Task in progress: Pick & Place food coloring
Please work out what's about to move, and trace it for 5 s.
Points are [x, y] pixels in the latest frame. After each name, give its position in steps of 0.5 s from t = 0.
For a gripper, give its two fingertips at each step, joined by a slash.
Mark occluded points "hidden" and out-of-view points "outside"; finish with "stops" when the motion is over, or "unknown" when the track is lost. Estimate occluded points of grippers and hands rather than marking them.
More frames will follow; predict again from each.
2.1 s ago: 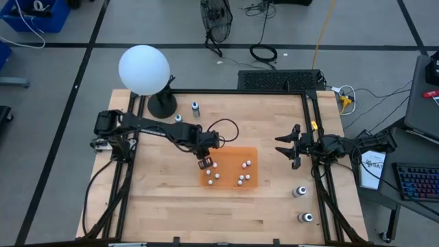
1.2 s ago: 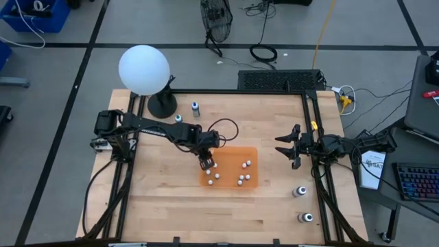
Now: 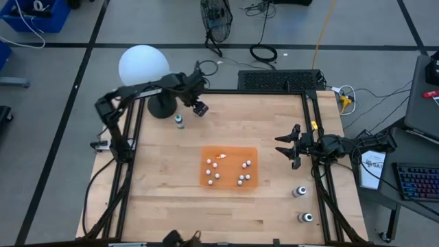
blue food coloring bottle: [195, 110] hidden hidden hidden hidden hidden hidden [224, 163] stops
robot's left gripper: [194, 104]/[201, 110] [195, 107]/[200, 114] [198, 109]/[200, 114] [222, 134]/[222, 140] [224, 155]/[224, 161] [223, 158]/[223, 164] [215, 137]/[217, 153] [180, 117]/[187, 127] [171, 111]/[180, 117] [175, 118]/[182, 125] [177, 120]/[183, 125]

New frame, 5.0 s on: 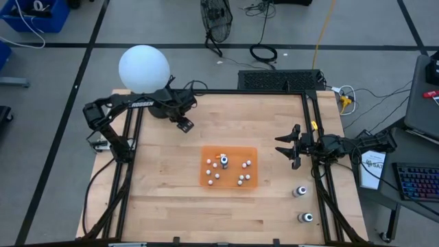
robot's left gripper: [177, 120]/[183, 125] [186, 128]/[189, 133] [218, 149]/[219, 156] [226, 164]/[226, 171] [226, 173]/[226, 179] [229, 166]/[229, 183] [222, 131]/[225, 151] [180, 113]/[189, 131] [195, 136]/[197, 151] [160, 114]/[162, 128] [165, 121]/[167, 135]

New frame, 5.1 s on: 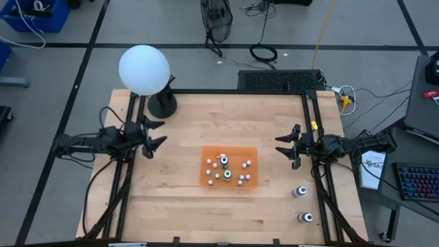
purple food coloring bottle: [299, 191] [299, 191] [299, 191] [299, 191] [299, 191] [299, 191] [299, 191] hidden hidden [276, 174] [278, 164]
robot's right gripper: [274, 147]/[275, 139] [274, 147]/[275, 139] [274, 147]/[275, 139] [275, 147]/[275, 139] [278, 146]/[277, 139] [280, 143]/[278, 137] [286, 172]/[291, 168] [299, 185]/[306, 180] [300, 192]/[307, 188] [292, 191]/[299, 186] [284, 172]/[289, 165]

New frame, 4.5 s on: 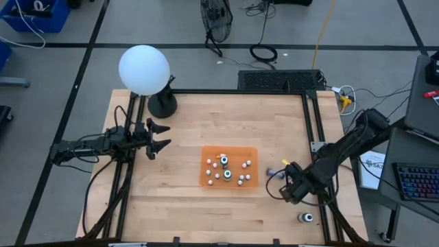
purple food coloring bottle: [276, 174] [278, 164] [277, 156] [276, 155] [276, 155] [276, 155] hidden hidden hidden hidden [266, 147]
robot's right gripper: [292, 191]/[299, 186] [284, 172]/[289, 165] [286, 164]/[289, 157] [286, 162]/[289, 156] [278, 147]/[280, 139] [277, 151]/[278, 143] [275, 160]/[275, 152] [268, 164]/[268, 156] [265, 162]/[266, 159] [263, 147]/[264, 142] [262, 145]/[264, 140]

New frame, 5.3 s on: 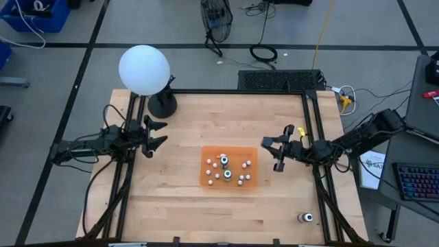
purple food coloring bottle: [267, 143] [268, 141] [264, 138] [249, 134] [238, 131] [237, 132] [235, 133] [234, 133] [228, 132] [215, 136] [212, 140]
robot's left gripper: [168, 124]/[169, 136] [168, 121]/[170, 134] [170, 119]/[174, 130] [186, 115]/[192, 127] [223, 118]/[226, 133] [240, 131]/[240, 147] [239, 128]/[240, 144] [239, 132]/[240, 140] [222, 131]/[222, 136] [207, 135]/[208, 141] [205, 141]/[206, 146]
robot's right gripper: [262, 142]/[263, 137] [262, 141]/[264, 137] [262, 139]/[263, 134] [244, 128]/[245, 123] [233, 131]/[233, 126] [233, 132]/[233, 127] [232, 132]/[232, 127] [232, 133]/[232, 128] [230, 134]/[230, 123] [219, 138]/[220, 127] [217, 145]/[217, 133]

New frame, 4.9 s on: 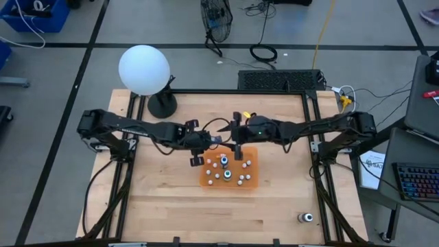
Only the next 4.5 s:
purple food coloring bottle: [212, 140] [214, 141] [214, 140] [215, 138] [216, 135] [218, 130] [219, 126] stops
robot's left gripper: [204, 140]/[205, 145] [208, 141]/[208, 146] [210, 143]/[211, 148] [207, 134]/[209, 149] [206, 121]/[210, 139] [212, 115]/[214, 132] [211, 113]/[213, 130] [211, 111]/[212, 126] [215, 113]/[215, 128] [219, 115]/[219, 128]
robot's right gripper: [217, 142]/[217, 131] [217, 147]/[217, 136] [215, 147]/[215, 138] [215, 139]/[215, 134] [218, 128]/[220, 122] [221, 129]/[222, 122] stops

